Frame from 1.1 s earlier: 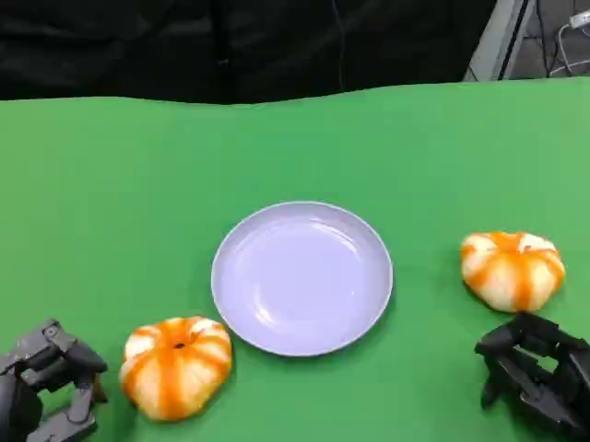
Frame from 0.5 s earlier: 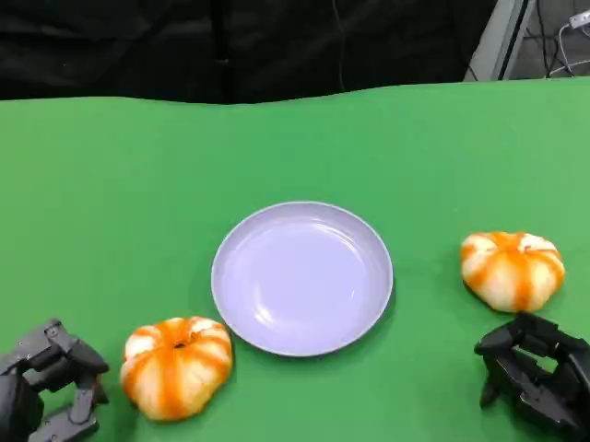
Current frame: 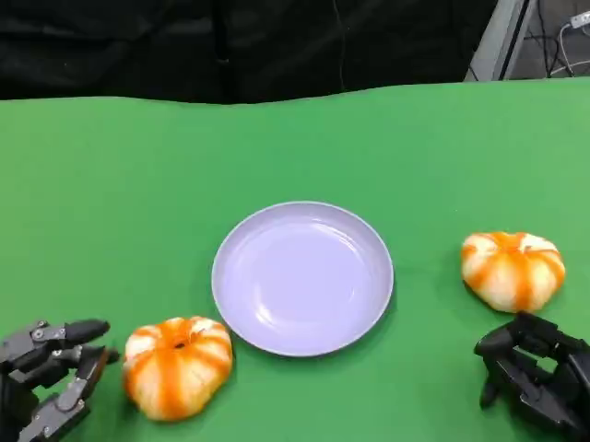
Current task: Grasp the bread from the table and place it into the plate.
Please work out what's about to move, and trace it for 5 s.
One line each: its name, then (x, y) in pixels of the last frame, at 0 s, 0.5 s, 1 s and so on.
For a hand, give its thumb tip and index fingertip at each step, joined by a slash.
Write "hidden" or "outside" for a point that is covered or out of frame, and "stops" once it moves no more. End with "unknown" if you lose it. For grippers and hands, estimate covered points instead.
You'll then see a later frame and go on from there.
orange and white bread: (176, 367) (176, 367) (176, 367) (180, 362) (185, 353) (186, 348) (179, 346) (160, 326) (177, 278) (244, 264) (286, 263)
left robot hand: (104, 352)/(108, 325) (124, 376)/(111, 298) (162, 417)/(157, 314) (191, 418)/(194, 312) (209, 399)/(218, 308) (206, 390)/(225, 317) (201, 384)/(218, 326) (193, 364)/(196, 315) (208, 320)/(212, 272) (272, 308)/(279, 263) (311, 304)/(320, 262)
right robot hand: (499, 359)/(477, 349) (499, 359)/(476, 349) (499, 358)/(477, 348) (500, 357)/(478, 347) (501, 357)/(478, 347) (501, 356)/(478, 346) (500, 356)/(477, 346) (499, 357)/(476, 346) (497, 357)/(473, 347) (493, 358)/(469, 347) (489, 359)/(465, 348)

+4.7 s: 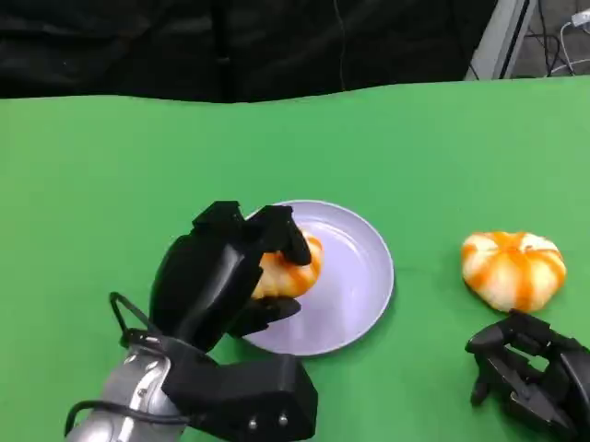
orange and white bread: (272, 263) (296, 262) (311, 266) (311, 280) (310, 294) stops
left robot hand: (299, 306)/(305, 262) (320, 303)/(330, 262) (334, 306)/(349, 260) (342, 312)/(356, 244) (336, 306)/(344, 216) (301, 294)/(311, 186) (266, 282)/(278, 157) (209, 271)/(226, 171) (146, 273)/(168, 204) (93, 324)/(115, 259) (89, 342)/(93, 286)

